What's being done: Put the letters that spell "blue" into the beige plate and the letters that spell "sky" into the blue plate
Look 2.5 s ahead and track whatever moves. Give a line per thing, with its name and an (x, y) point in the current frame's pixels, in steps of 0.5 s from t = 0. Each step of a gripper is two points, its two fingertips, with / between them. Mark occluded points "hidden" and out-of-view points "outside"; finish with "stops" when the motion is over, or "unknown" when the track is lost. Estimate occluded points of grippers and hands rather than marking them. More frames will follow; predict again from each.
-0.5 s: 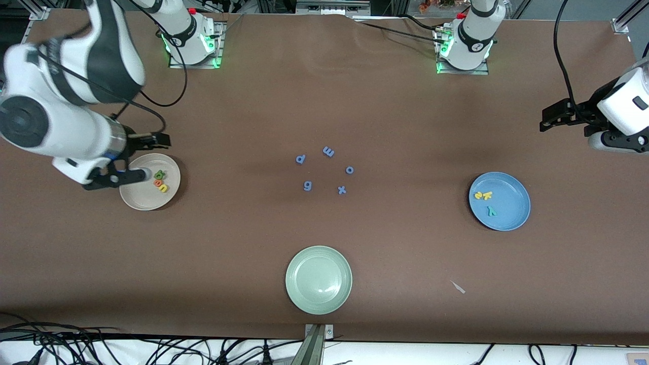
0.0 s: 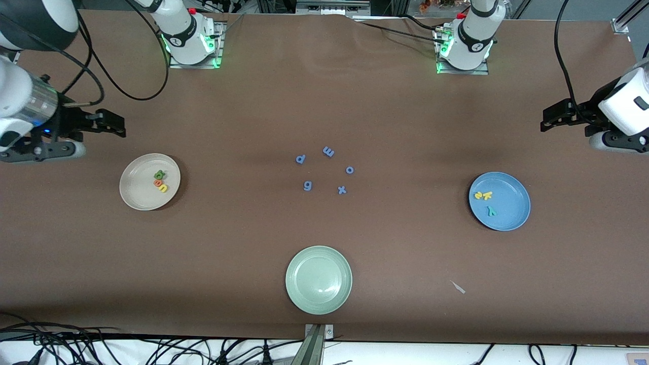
robot's right gripper: (83, 138)/(122, 134) (58, 136)/(99, 134) (52, 137)/(92, 136) stops

